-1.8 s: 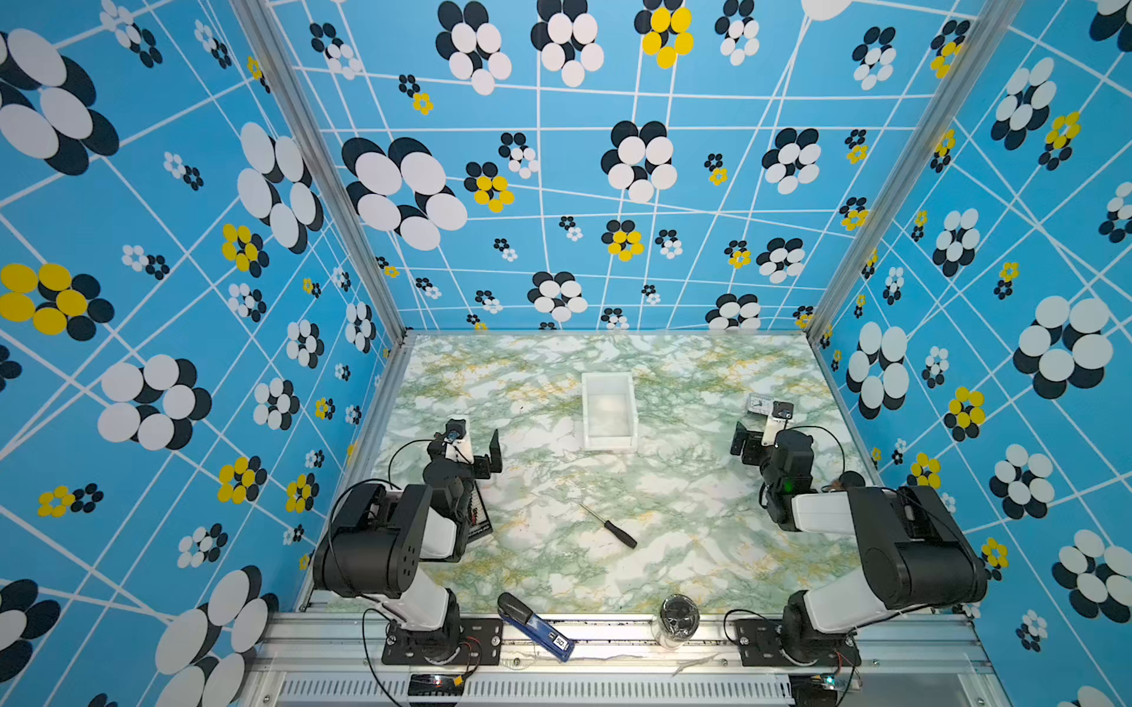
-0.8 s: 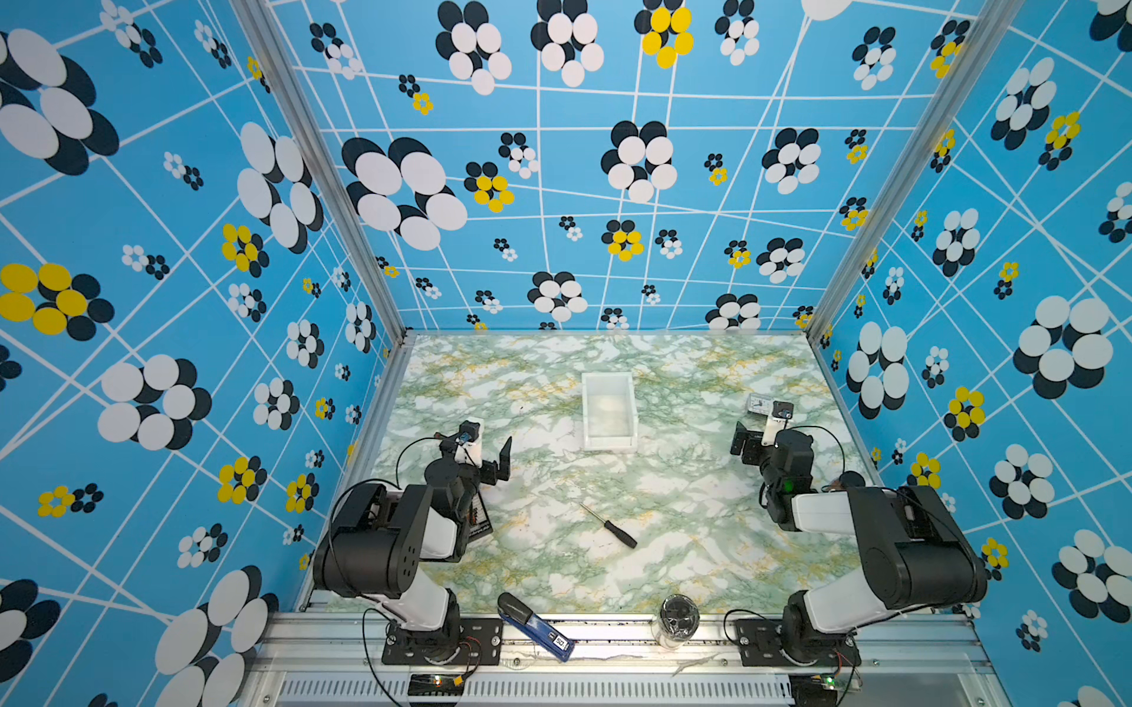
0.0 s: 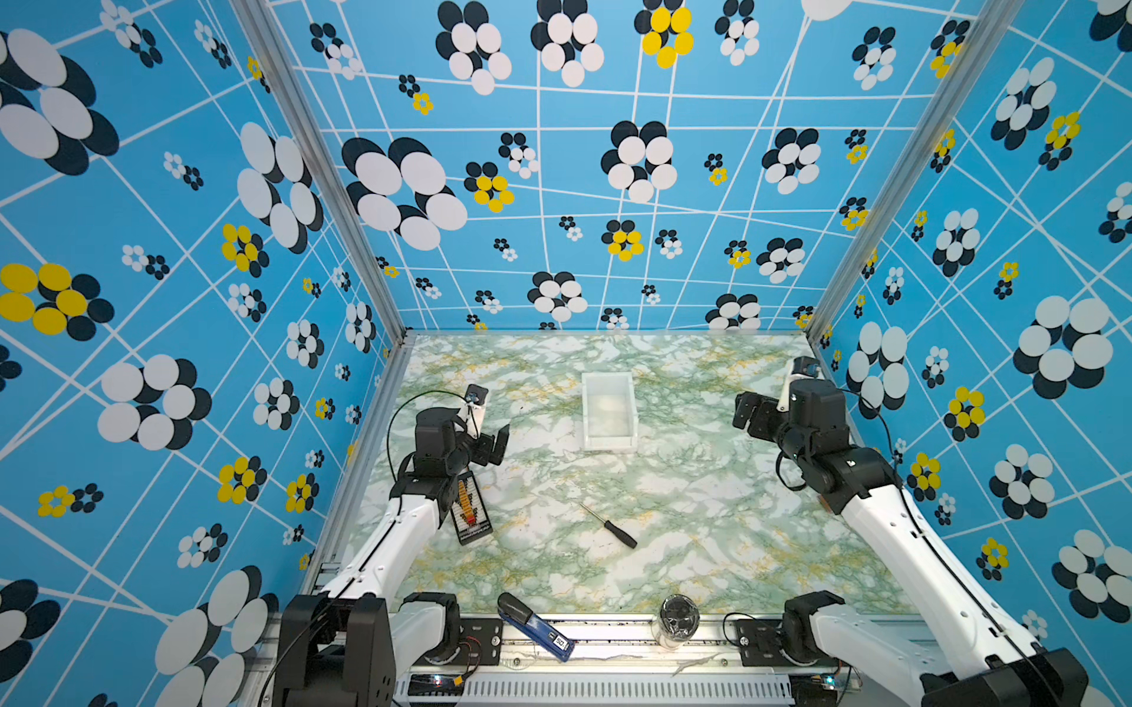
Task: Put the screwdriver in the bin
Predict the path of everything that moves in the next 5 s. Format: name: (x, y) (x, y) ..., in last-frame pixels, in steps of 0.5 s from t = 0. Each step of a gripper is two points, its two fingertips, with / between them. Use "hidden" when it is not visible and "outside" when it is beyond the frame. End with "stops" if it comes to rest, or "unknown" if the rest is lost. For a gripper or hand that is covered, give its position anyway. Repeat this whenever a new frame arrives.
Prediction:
black-handled screwdriver: (612, 528) (612, 528) (612, 528) (612, 528) (612, 528) (612, 528) (613, 526) (614, 512) (616, 459) hidden hidden
left gripper: (460, 421)/(509, 424) (460, 432)/(505, 439) (481, 443)/(522, 459) (489, 447)/(529, 464) (490, 447)/(531, 465) (489, 445)/(530, 462) (486, 437)/(527, 451) (484, 429)/(524, 440) (483, 424)/(524, 433) stops
right gripper: (736, 396)/(775, 403) (656, 480)/(674, 496) (613, 519)/(635, 538) (604, 525)/(626, 548) (603, 526)/(624, 550) (610, 528)/(628, 550) (615, 526)/(629, 543) (613, 514)/(626, 527) (615, 466)/(627, 476) (608, 419)/(619, 427) (597, 408)/(608, 415)

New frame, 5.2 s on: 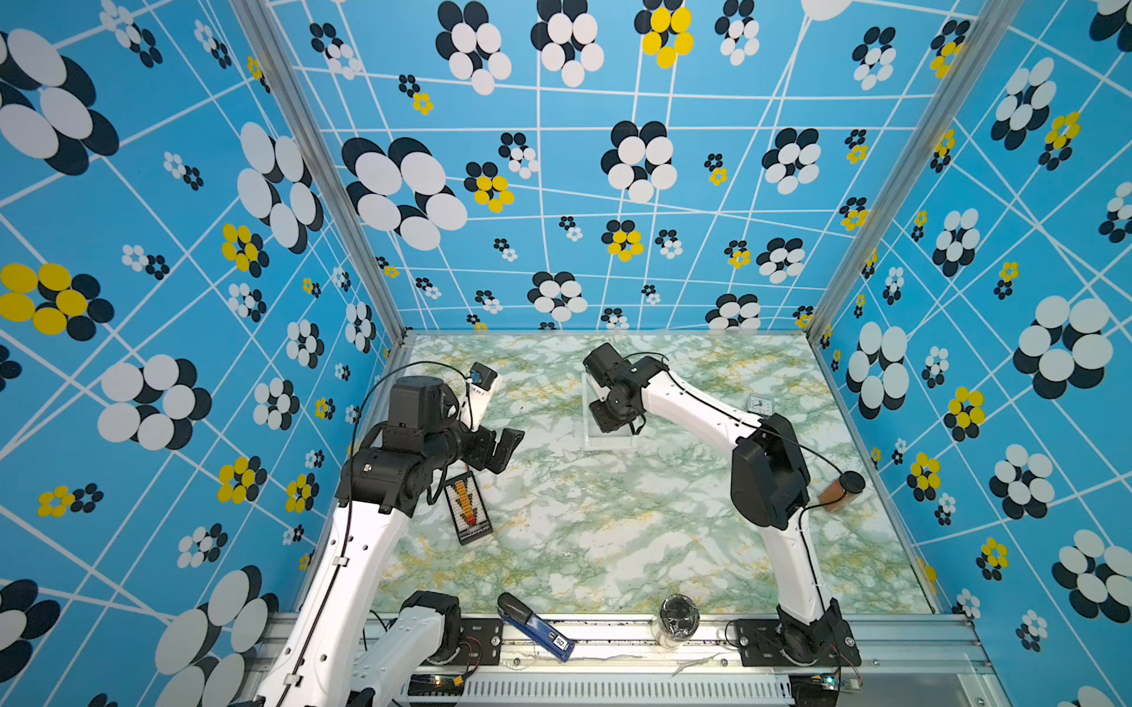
left gripper: (483, 426)/(525, 431) (483, 426)/(525, 431) (483, 426)/(525, 431) (483, 426)/(525, 431) (483, 427)/(525, 432) (480, 425)/(521, 429) (466, 421)/(508, 422) (445, 435)/(484, 434) (431, 437)/(471, 430) (435, 431)/(480, 422) (436, 433)/(488, 426)
right gripper: (594, 408)/(605, 415) (594, 408)/(605, 417) (594, 411)/(605, 420) (594, 415)/(607, 424) (591, 417)/(613, 424) (596, 407)/(627, 410) (635, 366)/(664, 363) (702, 394)/(734, 397) (748, 410)/(785, 416) (758, 419)/(799, 430) (765, 421)/(810, 435)

